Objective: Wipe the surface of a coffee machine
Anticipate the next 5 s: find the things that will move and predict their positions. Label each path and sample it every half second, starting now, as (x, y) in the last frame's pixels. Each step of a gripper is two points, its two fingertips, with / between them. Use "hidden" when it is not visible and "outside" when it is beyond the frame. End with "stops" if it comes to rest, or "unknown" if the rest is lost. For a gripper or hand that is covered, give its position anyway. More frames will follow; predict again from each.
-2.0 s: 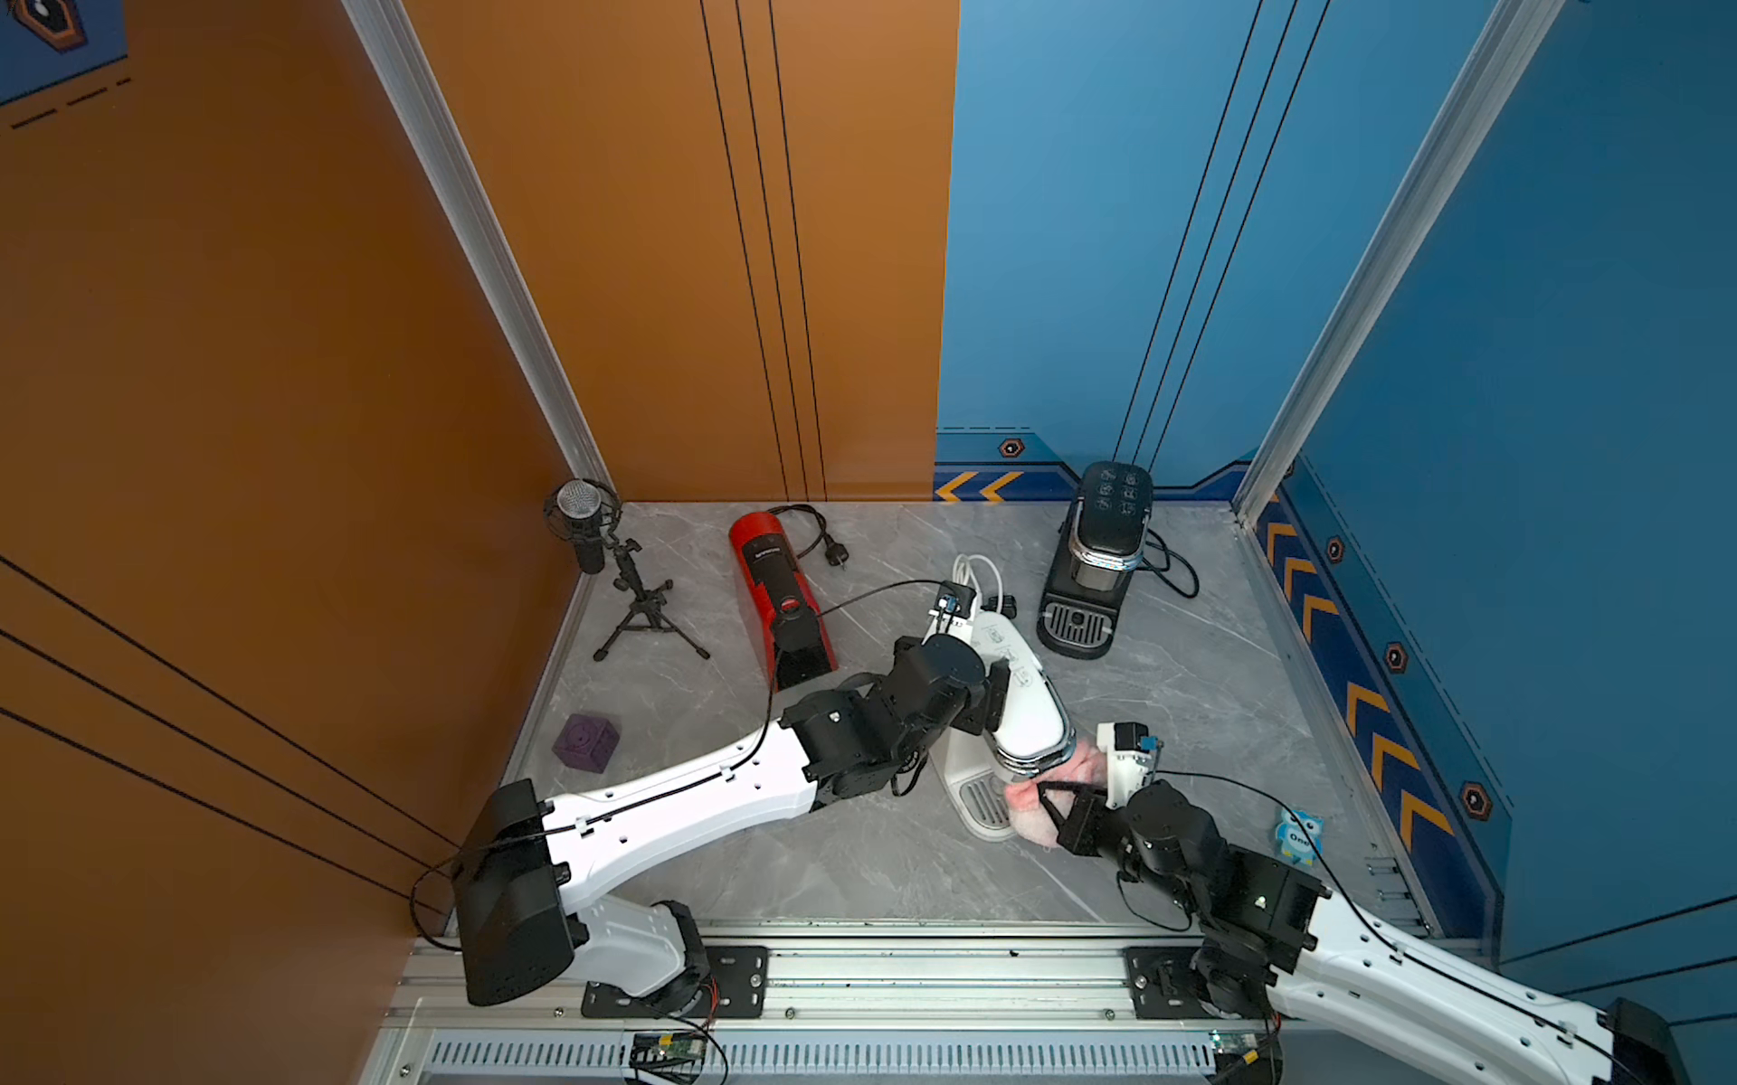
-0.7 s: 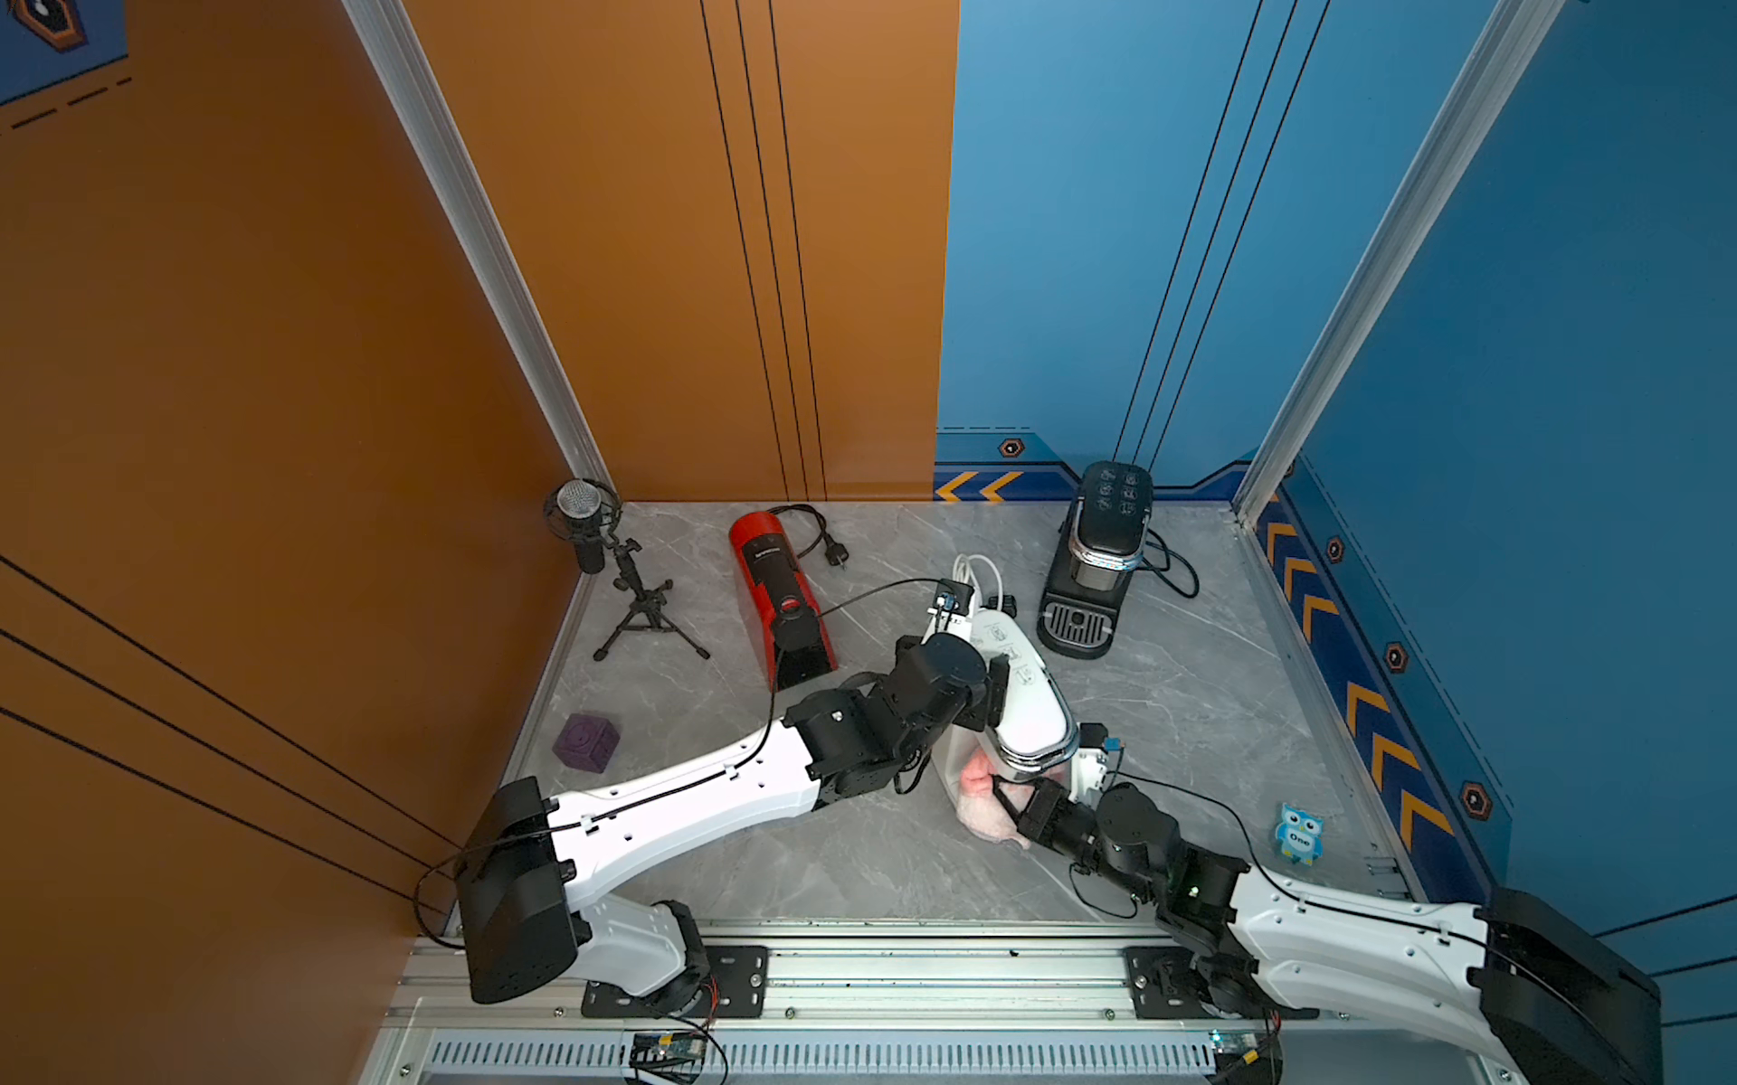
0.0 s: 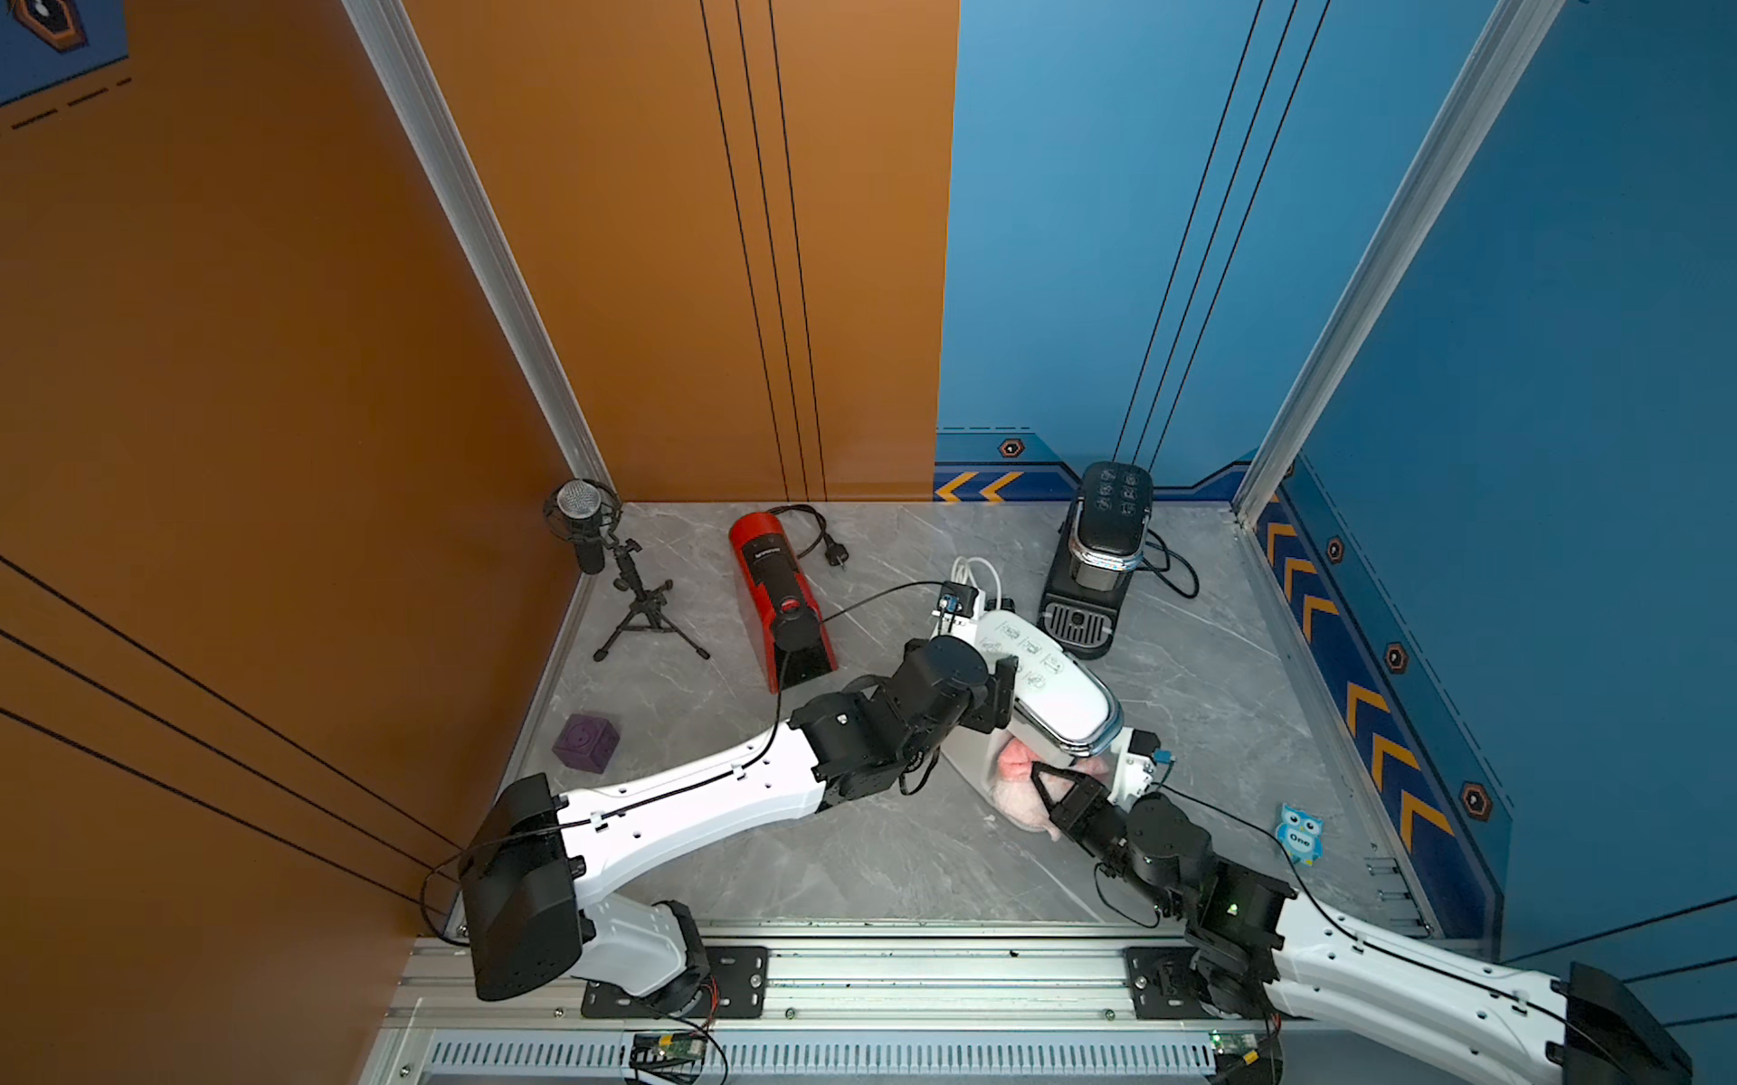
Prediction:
pink cloth: (1034, 784) (1067, 792) (1080, 768) (1032, 775) (1047, 767) (1076, 762) (1012, 773) (1014, 771) (1051, 764) (996, 774) (973, 775)
robot's right gripper: (1032, 766)/(1035, 768) (1059, 781)/(1063, 784) (1067, 750)/(1070, 754) (1030, 753)/(1033, 756) (998, 775)/(1001, 777) (1068, 740)/(1071, 743) (1004, 759)/(1007, 761) (1017, 756)/(1021, 758) (1036, 758)/(1040, 761) (989, 761)/(992, 763) (966, 762)/(970, 764)

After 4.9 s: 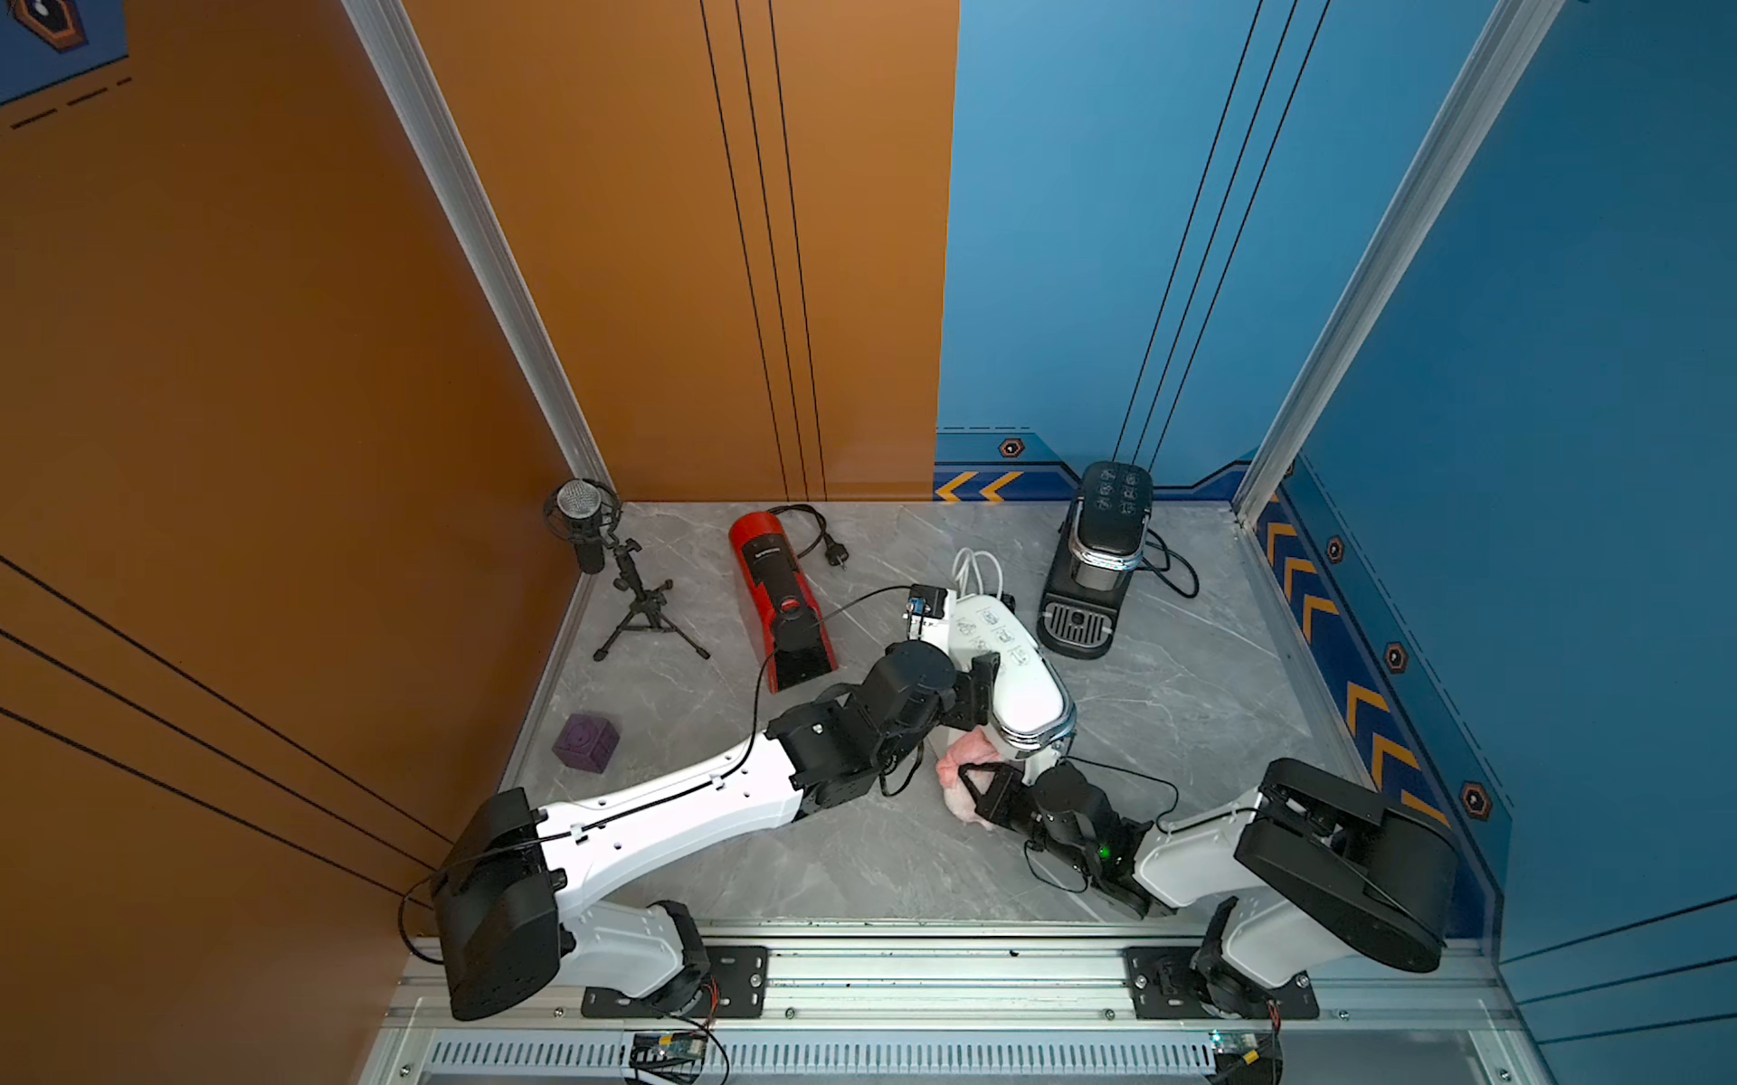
pink cloth: (972, 776) (978, 773) (991, 771) (1014, 778) (1005, 791) (998, 795) (1084, 788) (1070, 754) (1057, 725) (1052, 750) (1048, 789)
robot's right gripper: (962, 766)/(965, 767) (1006, 743)/(1010, 746) (964, 759)/(968, 762) (1023, 763)/(1027, 767) (994, 800)/(999, 803) (963, 811)/(968, 813) (1083, 799)/(1088, 803) (1055, 769)/(1060, 772) (1040, 745)/(1044, 748) (1034, 765)/(1039, 767) (1030, 802)/(1035, 804)

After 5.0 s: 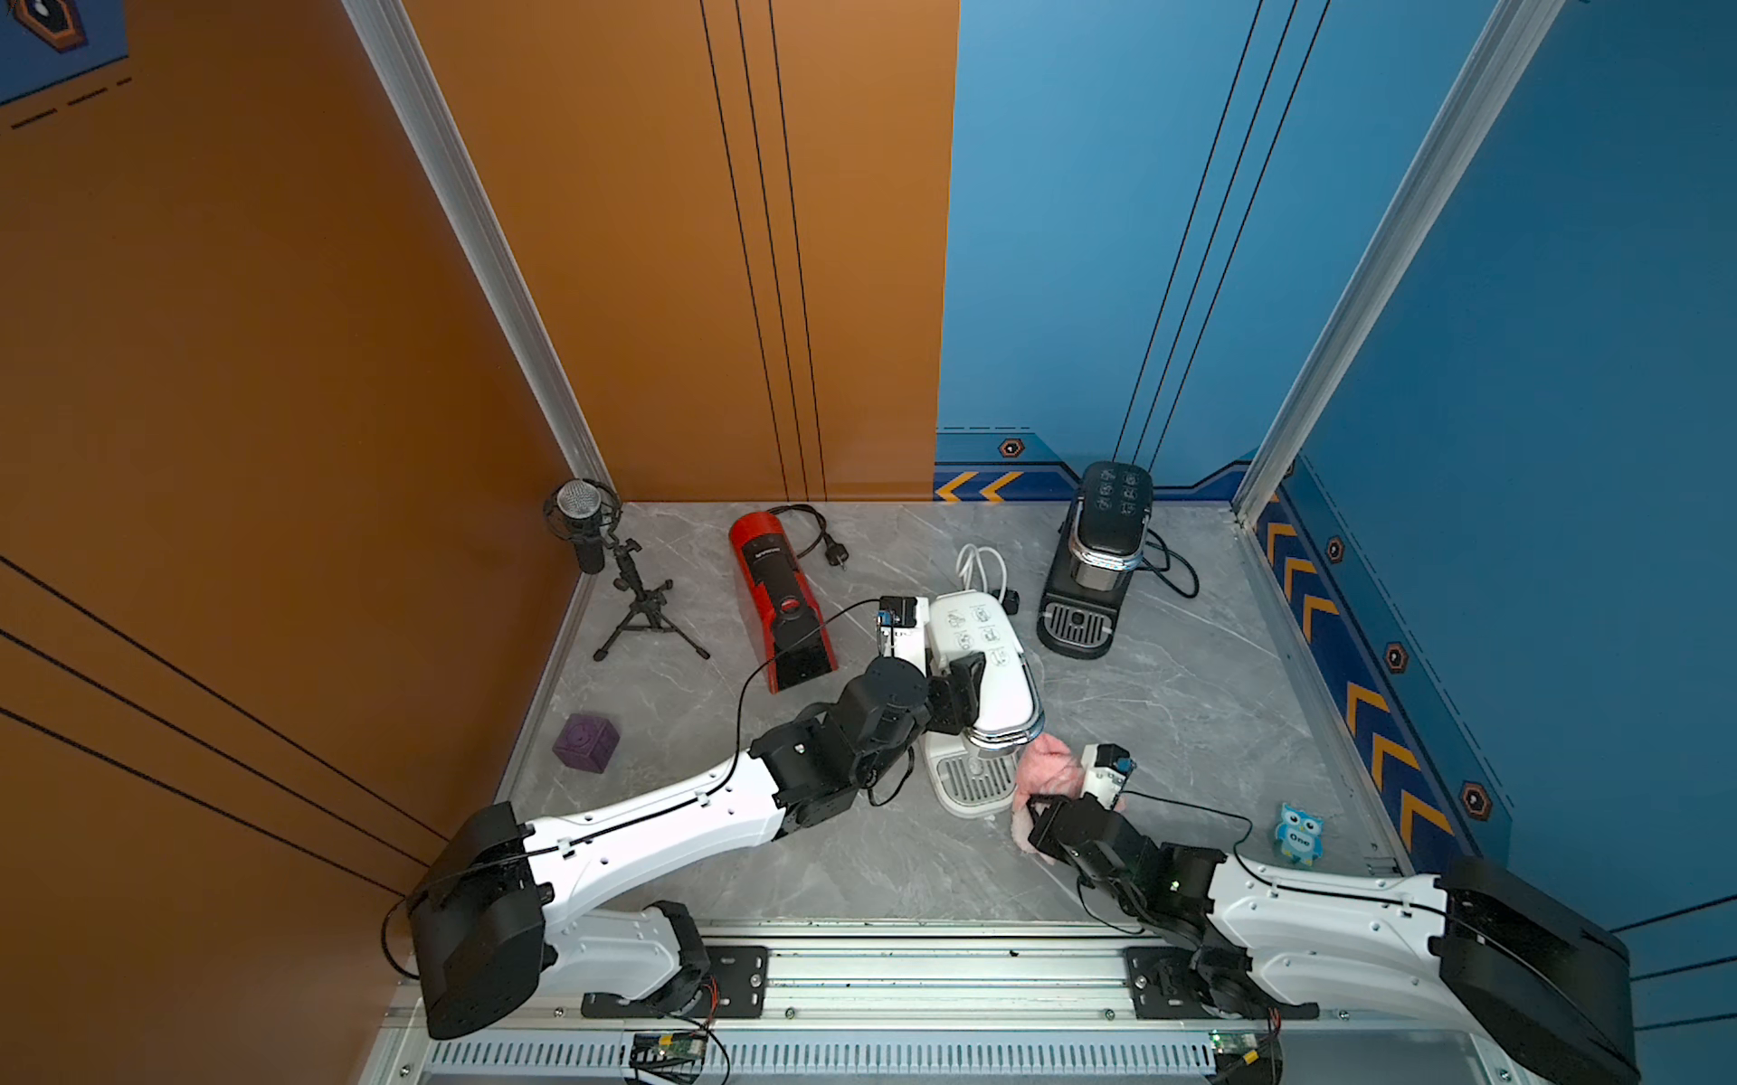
white coffee machine: (980, 697) (971, 694) (963, 692) (956, 683) (935, 640) (915, 601) (907, 586) stops
pink cloth: (1048, 789) (1036, 794) (1022, 800) (999, 801) (971, 751) (942, 711) (931, 719) (915, 777) (914, 810) stops
robot's left gripper: (935, 658)/(984, 664) (932, 661)/(982, 667) (914, 659)/(963, 664) (912, 659)/(960, 664) (872, 648)/(934, 650) (825, 680)/(893, 685) (818, 695)/(885, 702) (809, 706)/(875, 709) (821, 723)/(889, 727) (842, 718)/(911, 726) (958, 611)/(1031, 626)
robot's right gripper: (1030, 802)/(1035, 804) (1021, 817)/(1025, 820) (1004, 810)/(1009, 813) (984, 817)/(989, 820) (955, 758)/(960, 761) (926, 708)/(930, 711) (923, 707)/(928, 709) (889, 811)/(895, 813) (890, 812)/(927, 825) (947, 788)/(987, 803) (1118, 646)/(1161, 677)

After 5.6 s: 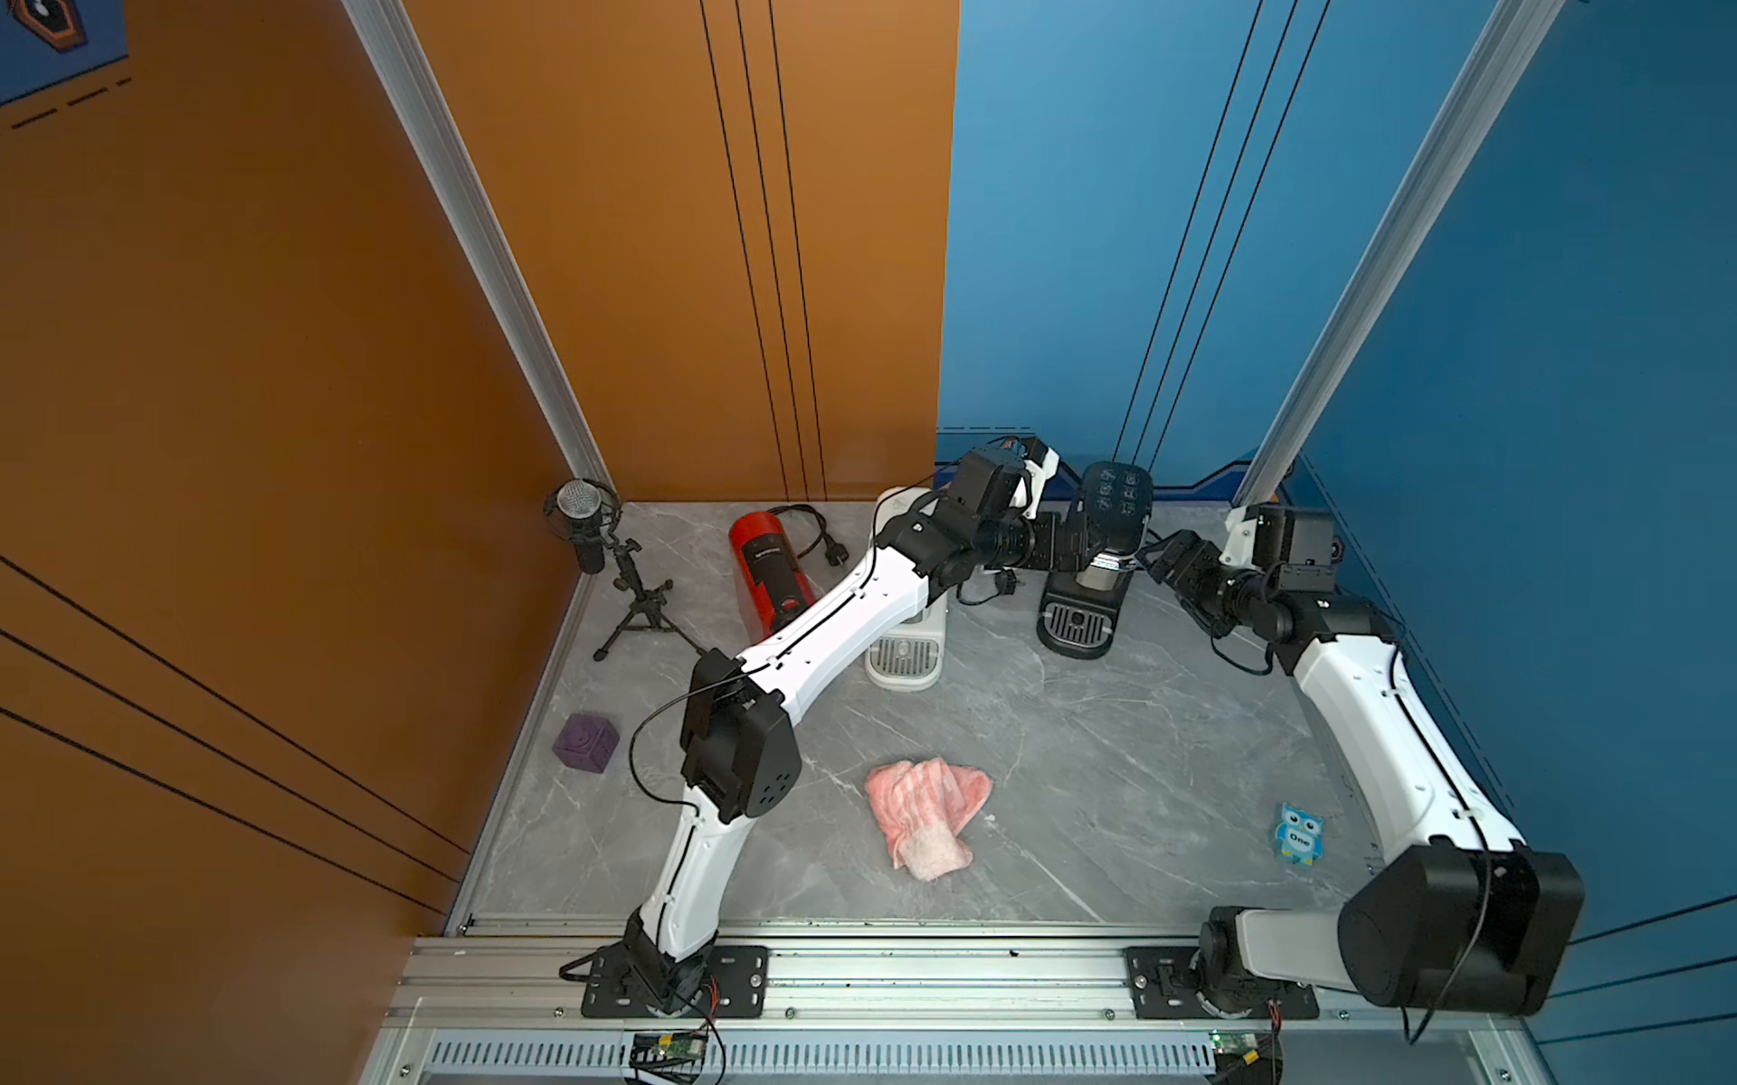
black coffee machine: (1094, 559) (1094, 559) (1094, 559) (1094, 559) (1094, 559) (1086, 578) (1080, 610) stops
robot's left gripper: (1046, 536)/(1106, 539) (1047, 517)/(1106, 517) (1048, 529)/(1101, 526) (1052, 532)/(1103, 530) (1055, 536)/(1104, 535) (1056, 545)/(1105, 546) (1053, 572)/(1106, 577) (1051, 577)/(1106, 585) (1008, 557)/(1065, 563) (1027, 503)/(1080, 507) (1015, 554)/(1069, 560)
robot's right gripper: (1141, 552)/(1178, 591) (1138, 518)/(1167, 560) (1134, 456)/(1159, 495) (1124, 440)/(1146, 467) (1100, 455)/(1114, 473) (1095, 482)/(1110, 490) (1087, 531)/(1103, 536) (1097, 544)/(1121, 559) (1099, 587)/(1133, 615) (1089, 623)/(1126, 651) (1130, 566)/(1173, 591)

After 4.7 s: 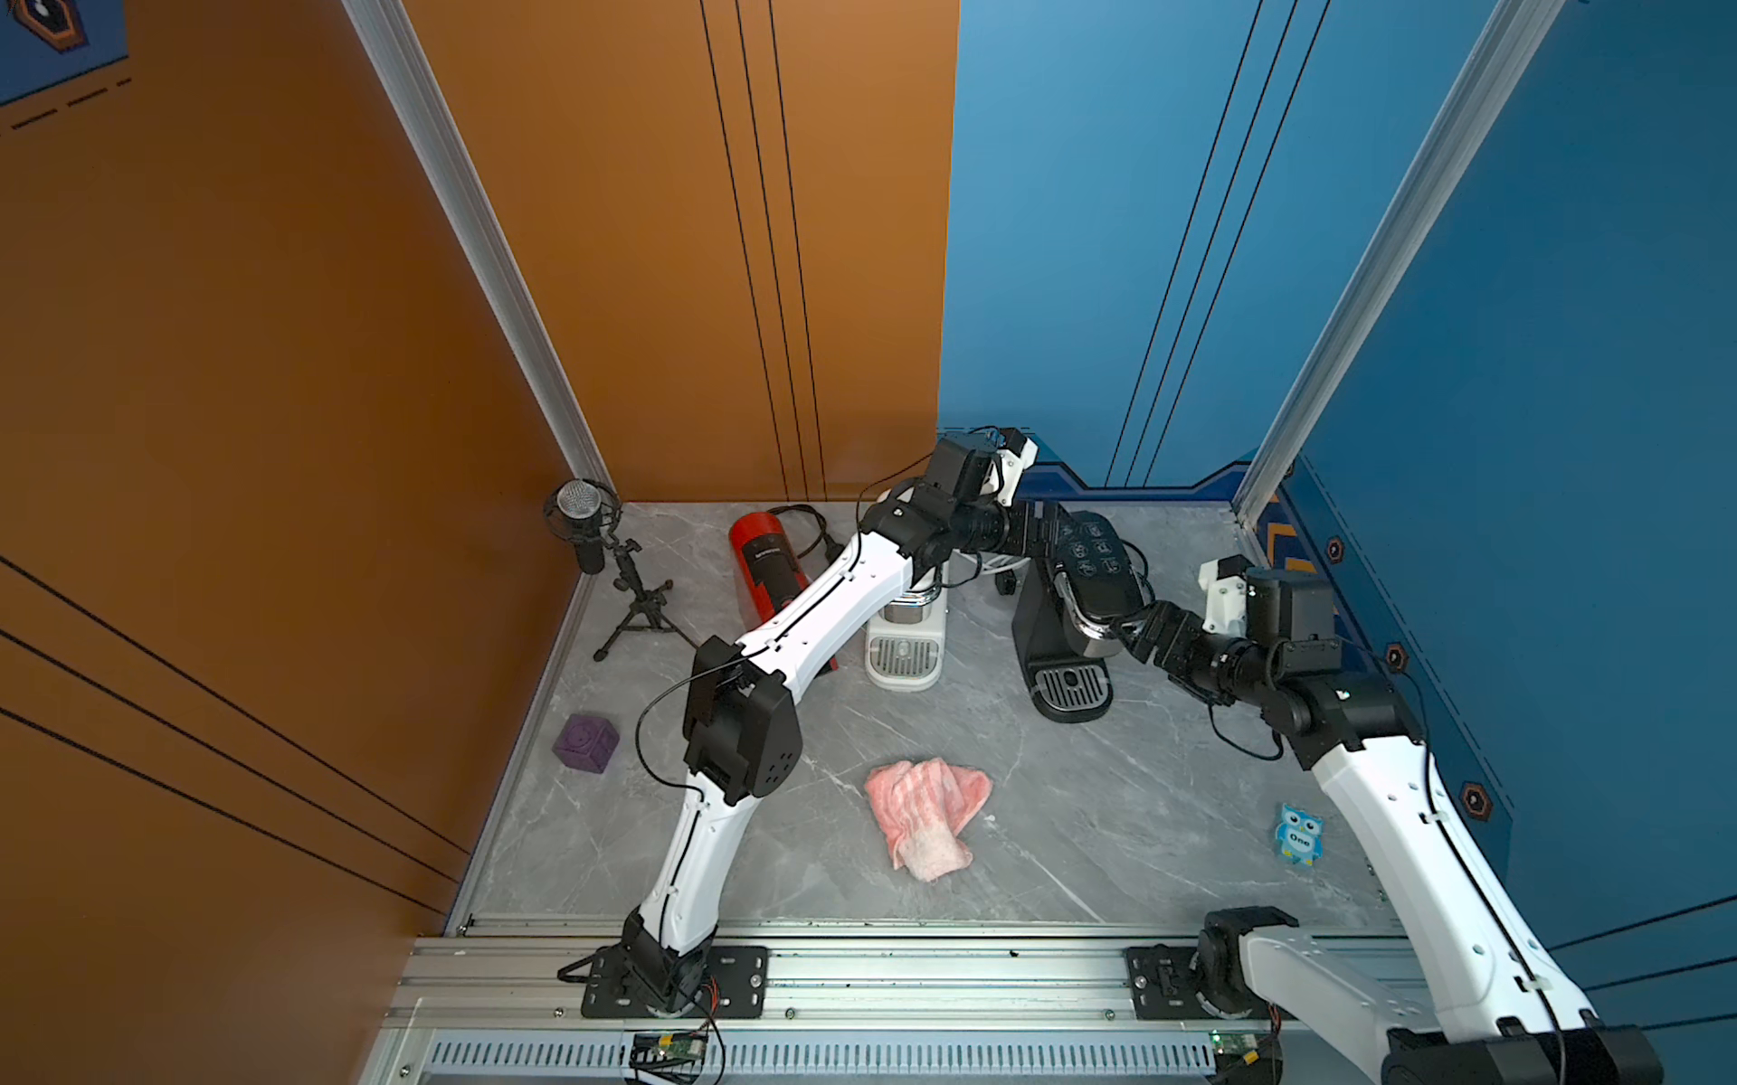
black coffee machine: (1075, 613) (1077, 613) (1080, 613) (1080, 615) (1075, 644) (1072, 665) (1072, 665) (1069, 666) (1061, 671) stops
robot's left gripper: (1029, 524)/(1080, 529) (1012, 577)/(1071, 589) (1006, 626)/(1067, 644) (998, 624)/(1059, 642) (992, 625)/(1053, 644) (971, 624)/(1007, 630) (997, 614)/(998, 614) (1015, 602)/(1016, 602) (1023, 601)/(1024, 601) (1025, 604)/(1032, 606) (983, 628)/(1014, 639)
robot's right gripper: (1113, 623)/(1156, 652) (1104, 503)/(1139, 521) (1078, 484)/(1094, 495) (1064, 519)/(1074, 525) (1068, 555)/(1075, 558) (1088, 569)/(1112, 580) (1178, 602)/(1184, 605) (1137, 658)/(1139, 659) (1117, 677)/(1119, 677) (1115, 690)/(1117, 690) (1105, 695)/(1107, 695)

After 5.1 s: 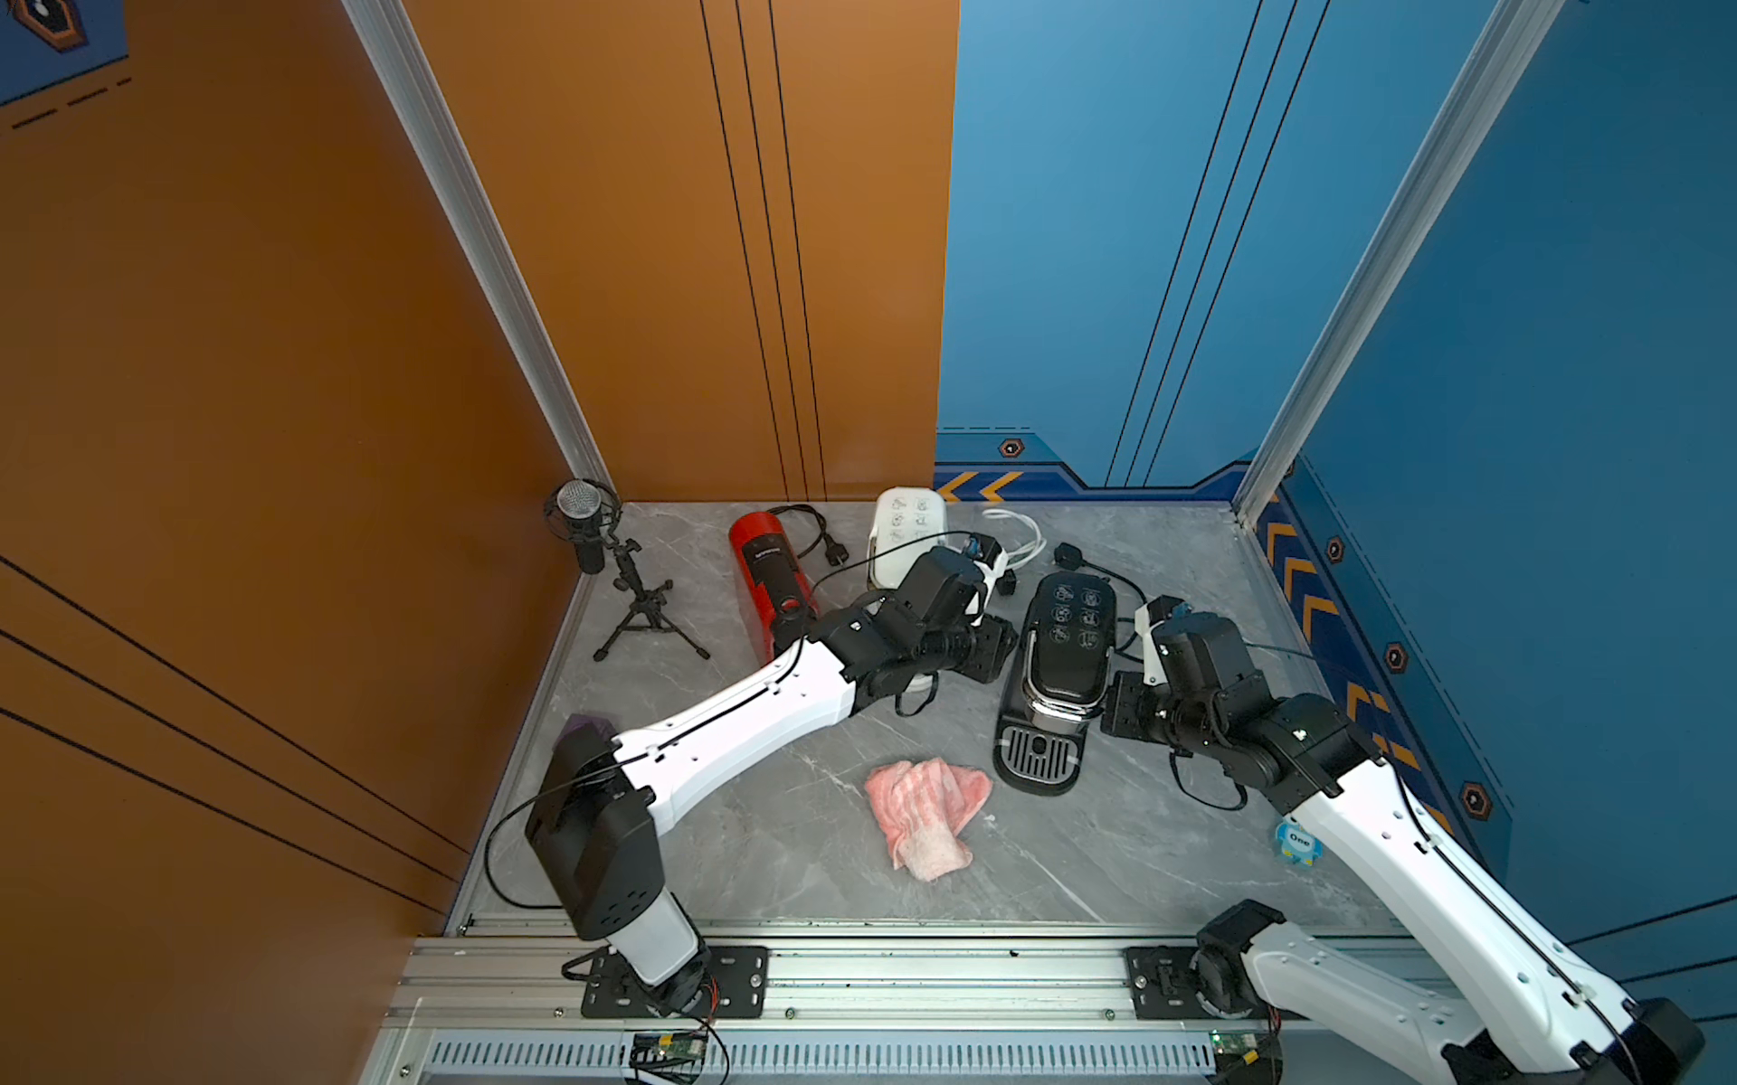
pink cloth: (928, 811) (928, 811) (928, 811) (925, 814) (924, 818) (966, 782) (1054, 695) (1077, 615) (1095, 610) (1115, 650) (1110, 610)
robot's left gripper: (986, 628)/(1017, 640) (871, 668)/(916, 681) (763, 741)/(818, 737) (726, 755)/(781, 739) (731, 755)/(787, 739) (760, 698)/(815, 683) (875, 662)/(933, 663) (922, 644)/(994, 646) (960, 675)/(1037, 682) (969, 651)/(1047, 657) (974, 646)/(1051, 651)
robot's right gripper: (1103, 695)/(1105, 696) (1158, 708)/(1162, 708) (923, 778)/(977, 746) (884, 823)/(947, 780) (910, 807)/(937, 790) (905, 771)/(914, 765) (1067, 651)/(1079, 650) (1060, 622)/(1071, 622) (1081, 581)/(1090, 583) (1094, 641)/(1103, 642) (1136, 604)/(1144, 608)

